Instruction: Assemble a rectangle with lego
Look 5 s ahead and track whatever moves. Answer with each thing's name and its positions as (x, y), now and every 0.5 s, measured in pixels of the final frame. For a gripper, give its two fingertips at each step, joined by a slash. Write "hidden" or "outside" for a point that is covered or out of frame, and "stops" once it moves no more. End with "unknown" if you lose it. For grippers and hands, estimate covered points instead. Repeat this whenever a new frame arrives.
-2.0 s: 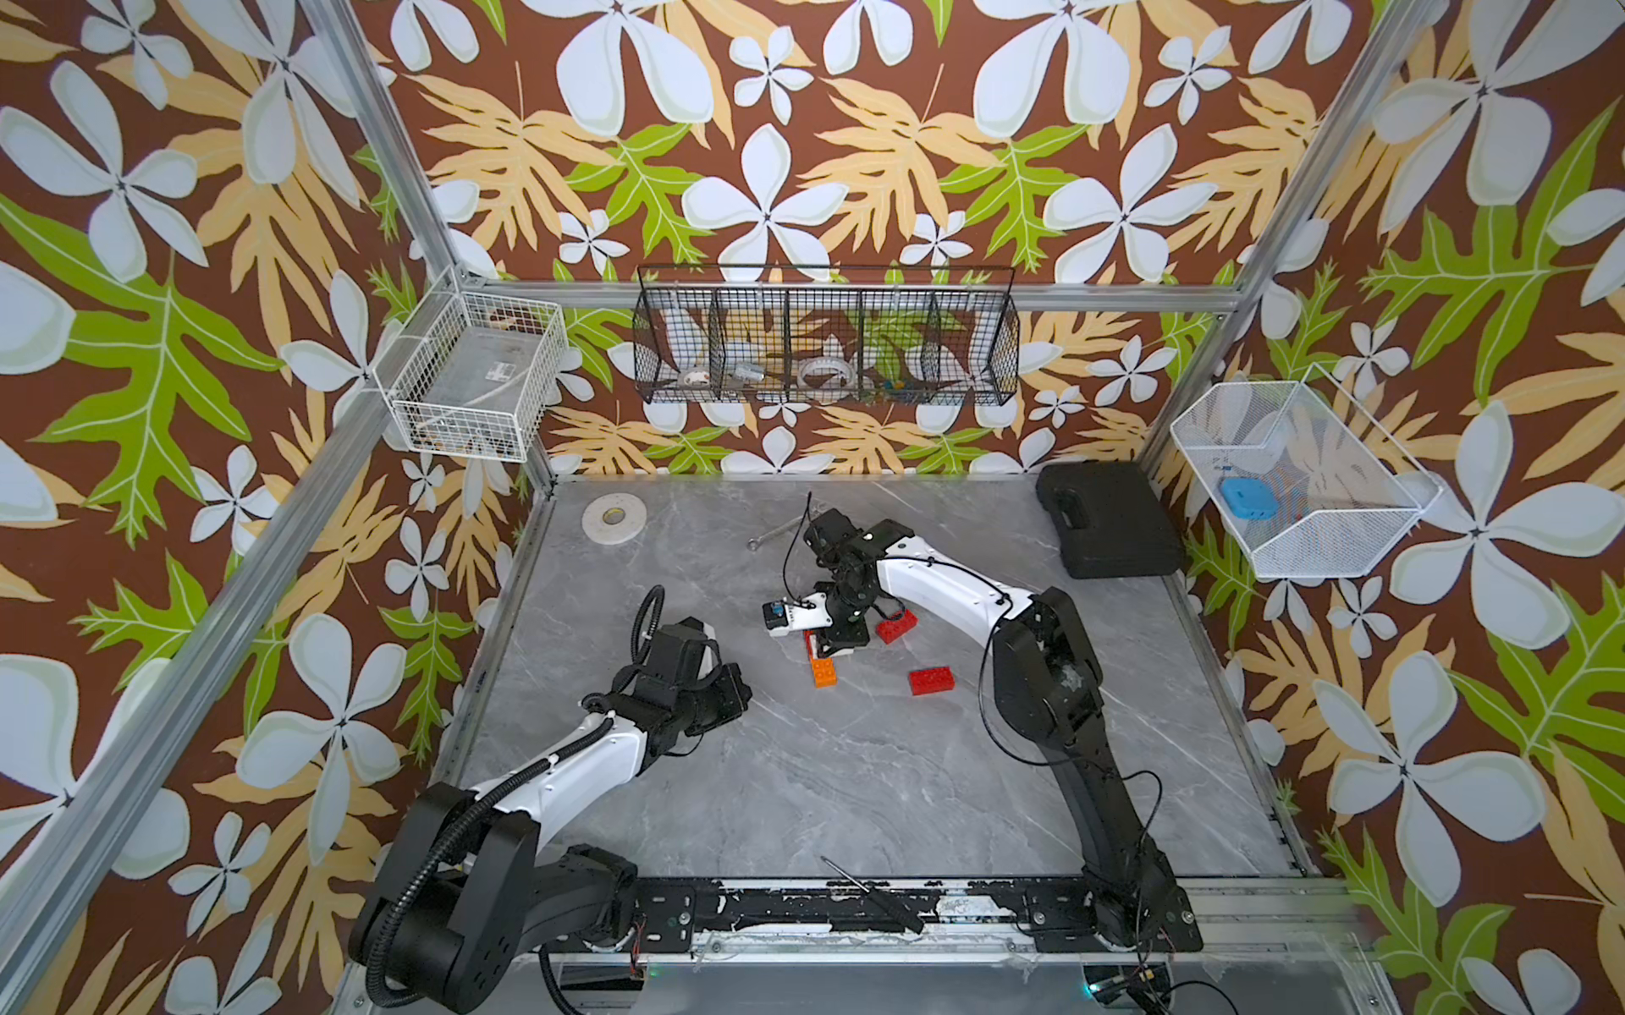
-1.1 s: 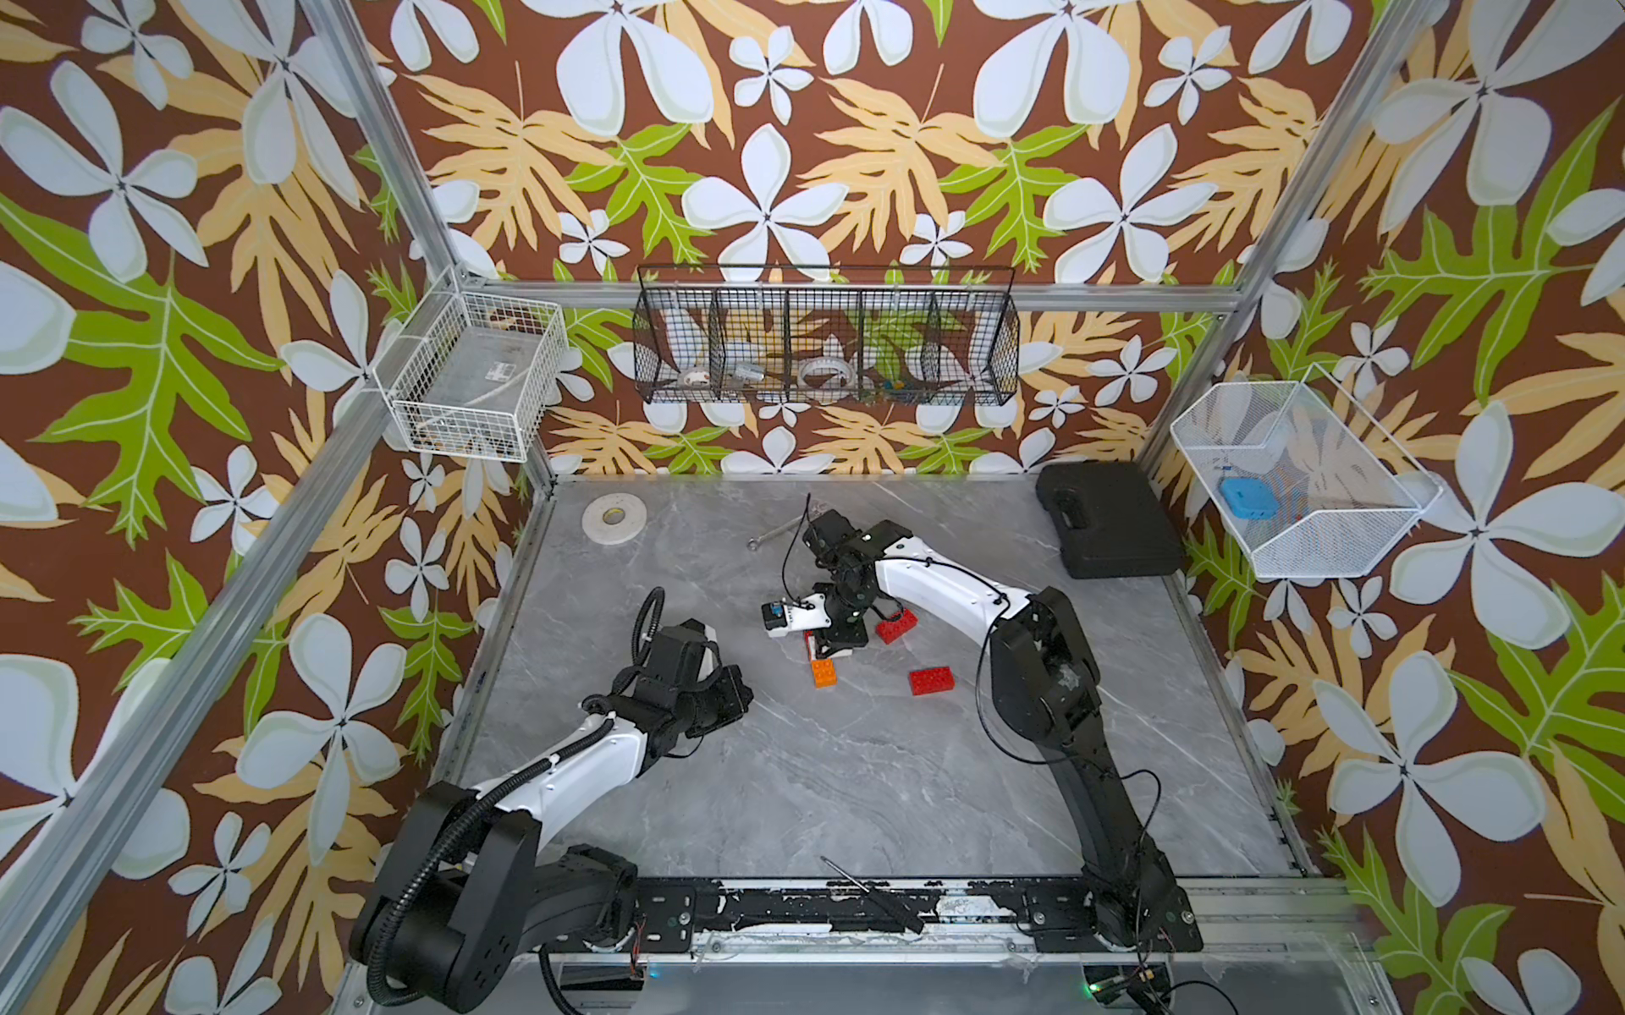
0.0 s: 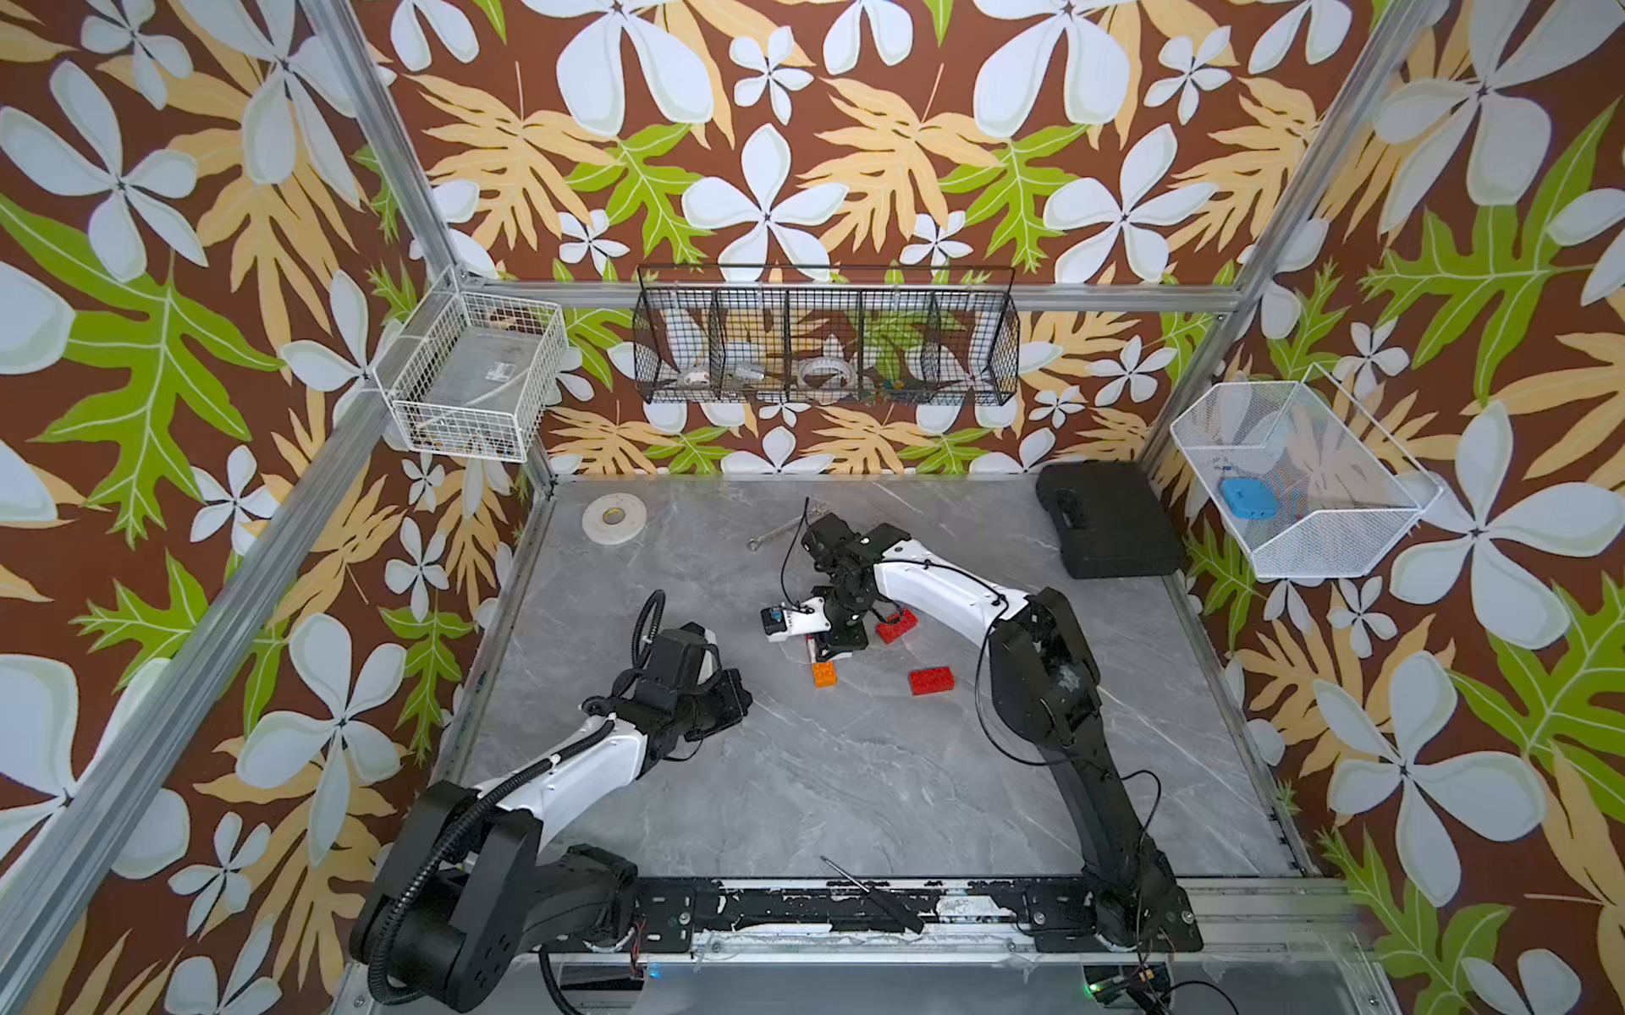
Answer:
robot's left gripper: (749, 699)/(750, 699) (749, 700)/(750, 699) (749, 699)/(750, 698) (748, 699)/(750, 698) (750, 692)/(750, 691) (750, 671)/(754, 669) (770, 675)/(773, 674) (767, 685)/(769, 684) stops
robot's right gripper: (820, 659)/(817, 645) (821, 661)/(817, 646) (822, 666)/(819, 651) (819, 660)/(816, 644) (821, 643)/(817, 616) (846, 619)/(865, 597) (934, 670)/(975, 662) (913, 680)/(958, 674) (909, 681)/(951, 677) (912, 679)/(944, 675) (869, 659)/(902, 653)

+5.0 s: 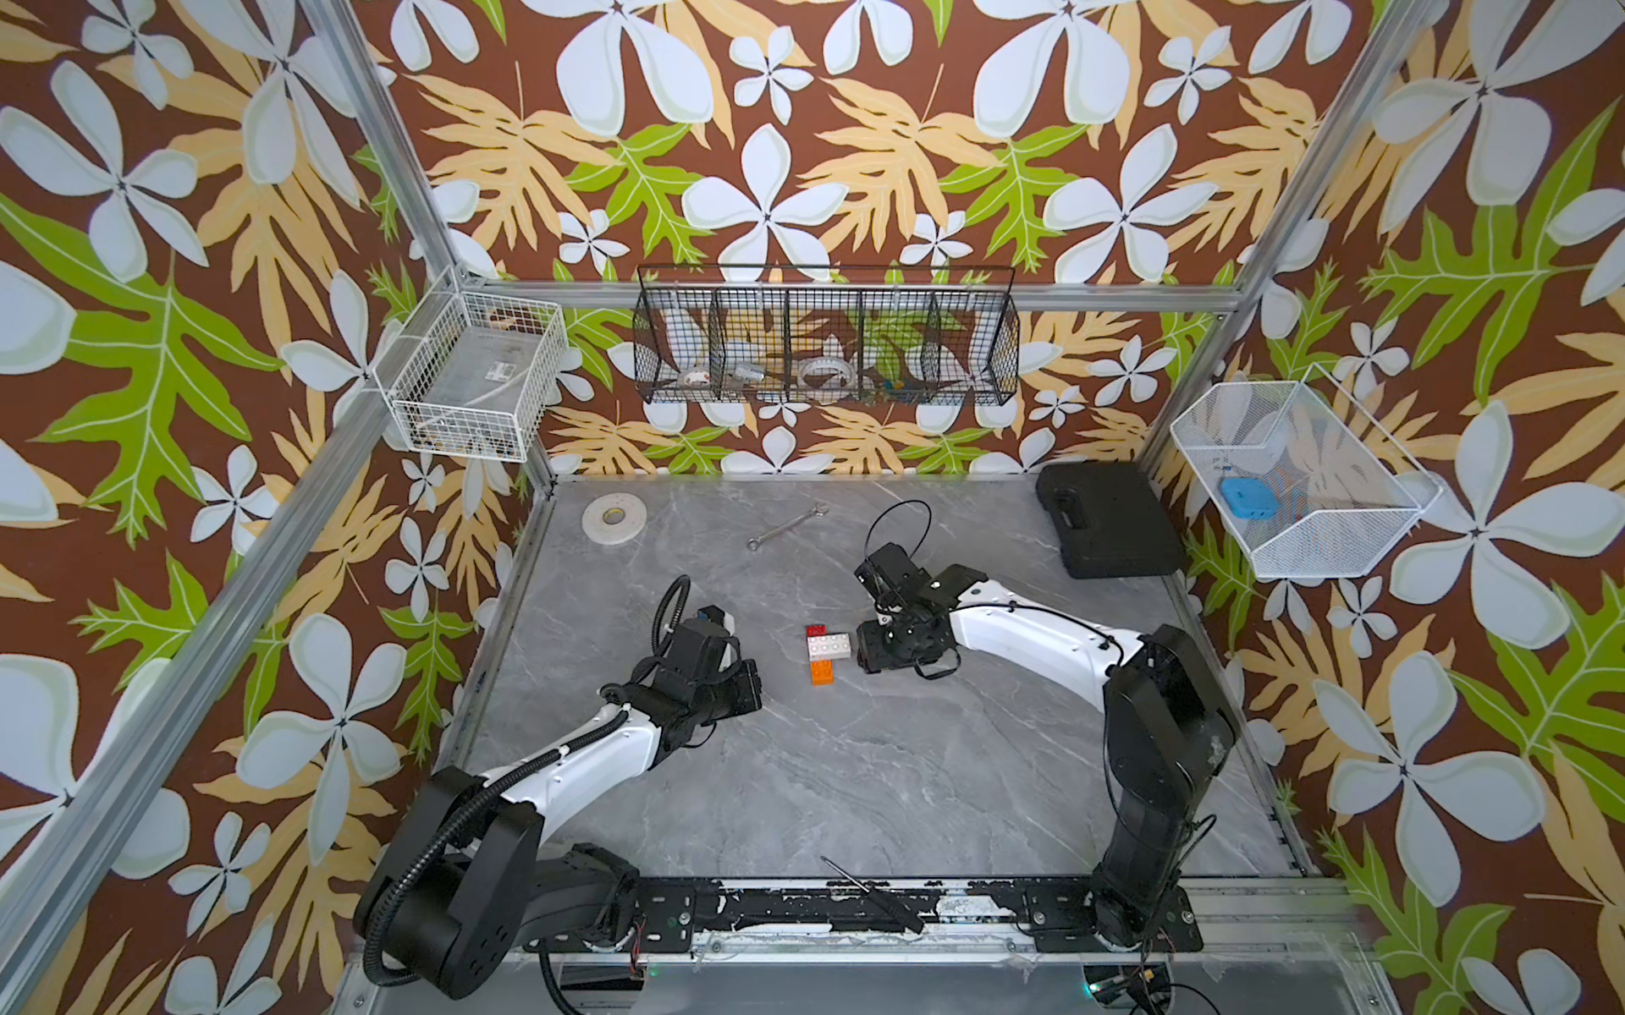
robot's right gripper: (865, 661)/(899, 655) (818, 674)/(851, 668) (815, 666)/(848, 660) stops

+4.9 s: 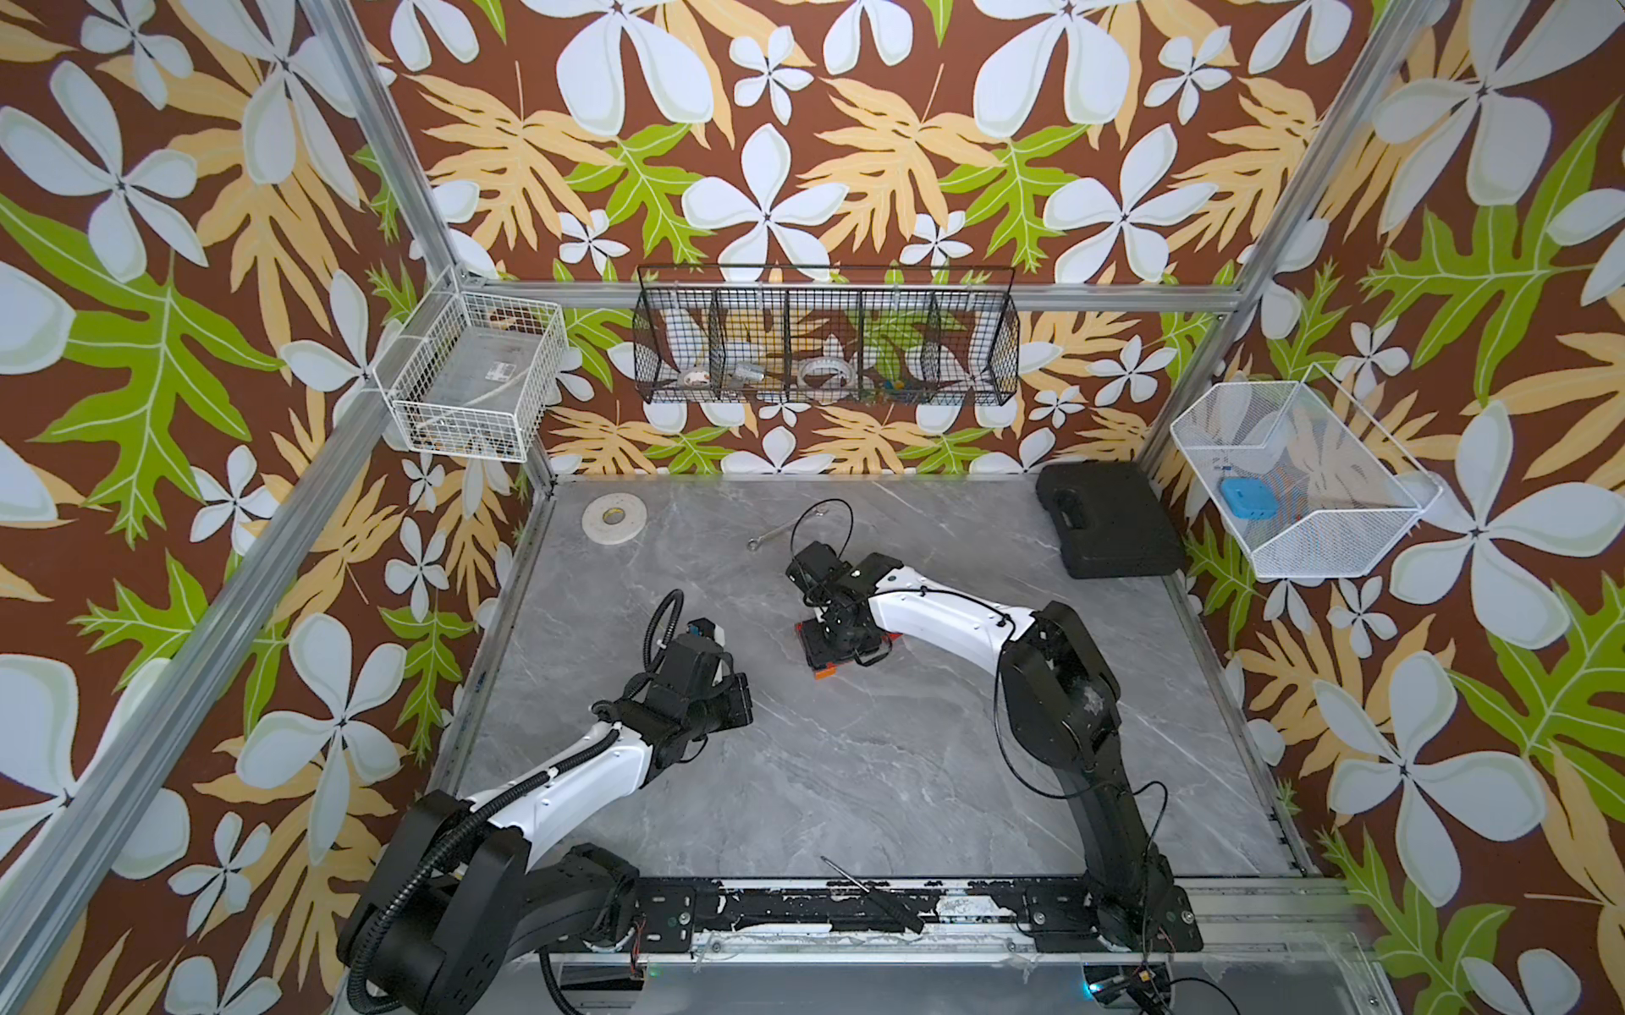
red lego brick: (894, 624) (894, 624) (894, 624) (894, 624) (894, 624) (894, 624) (891, 619) (881, 601) (846, 591) (810, 617) (812, 622)
robot's right gripper: (817, 662)/(849, 652) (818, 664)/(849, 653) (808, 658)/(852, 641) (858, 610)/(903, 595) (891, 616)/(936, 595) (877, 629)/(917, 609) (881, 635)/(915, 618) (880, 620)/(909, 607) (831, 593)/(862, 584) (795, 615)/(826, 606) (801, 627)/(832, 617)

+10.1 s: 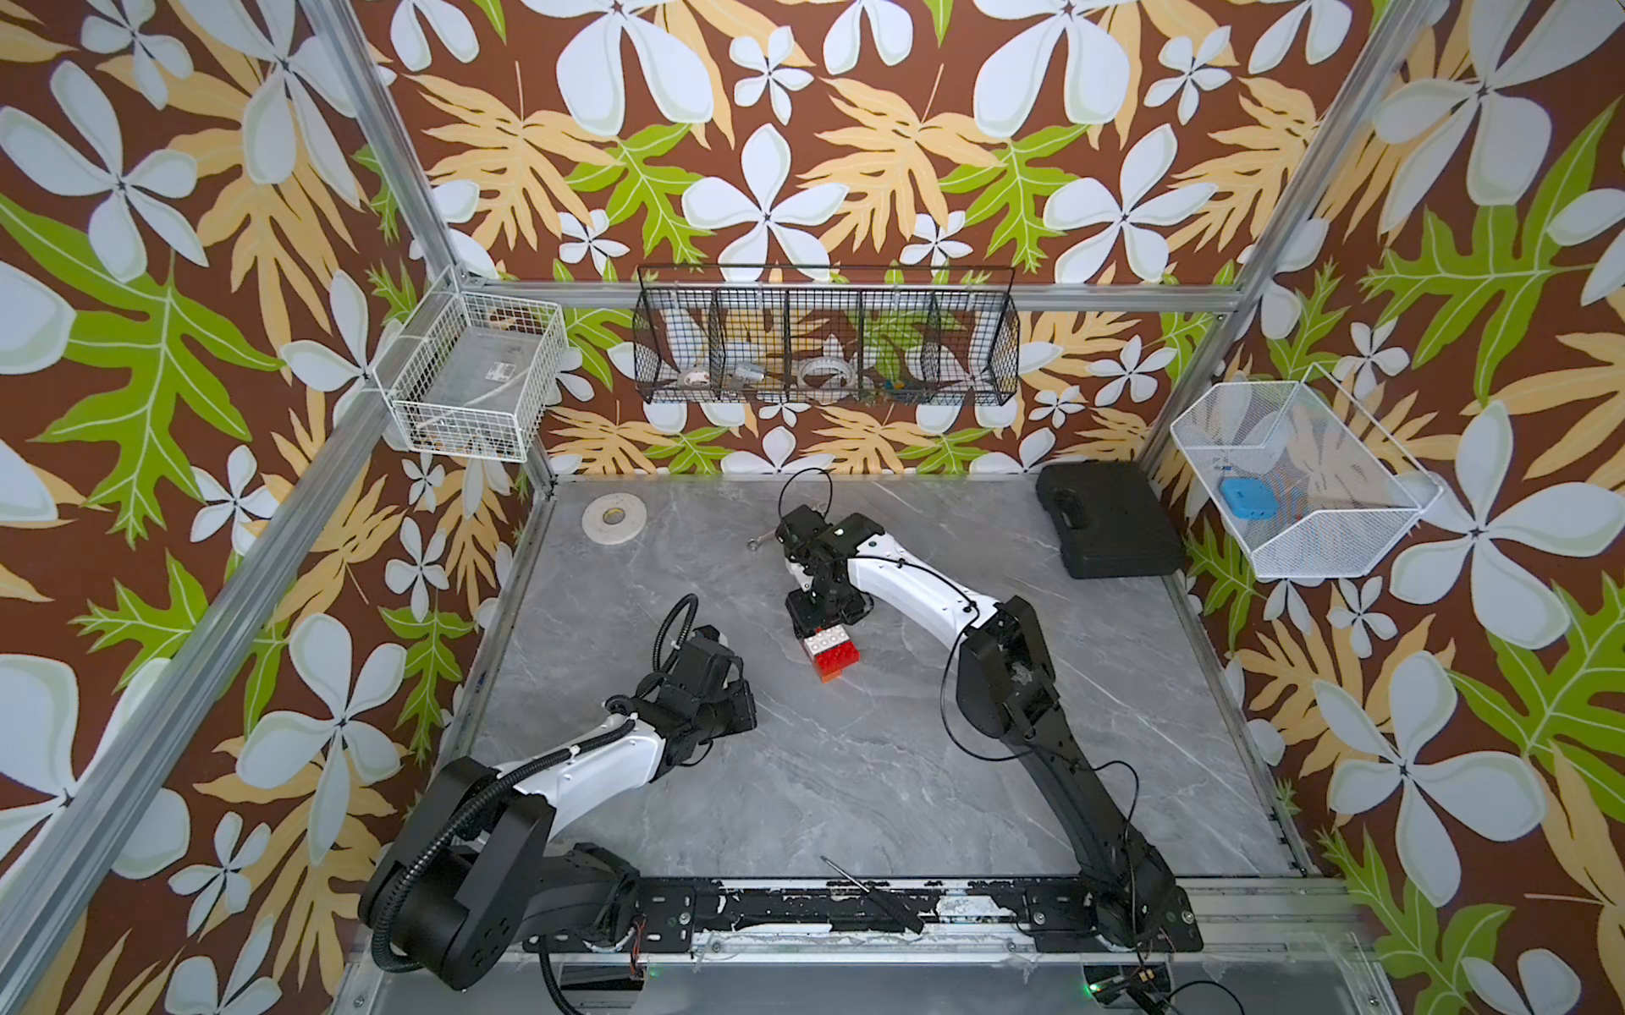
robot's left gripper: (743, 704)/(750, 703) (743, 696)/(757, 693) (772, 662)/(775, 661) (794, 633)/(795, 633) (799, 630)/(800, 630) (804, 629)/(806, 629) (803, 628)/(805, 628) (755, 600)/(769, 597) (665, 607)/(727, 593) (606, 653)/(674, 640) (593, 641)/(659, 626)
robot's right gripper: (802, 636)/(832, 623) (798, 628)/(837, 611) (854, 611)/(889, 599) (874, 628)/(901, 619) (863, 659)/(887, 650) (851, 665)/(875, 655) (851, 663)/(875, 652) (876, 609)/(907, 595) (949, 565)/(1009, 548) (1028, 599)/(1096, 594) (1037, 625)/(1104, 627)

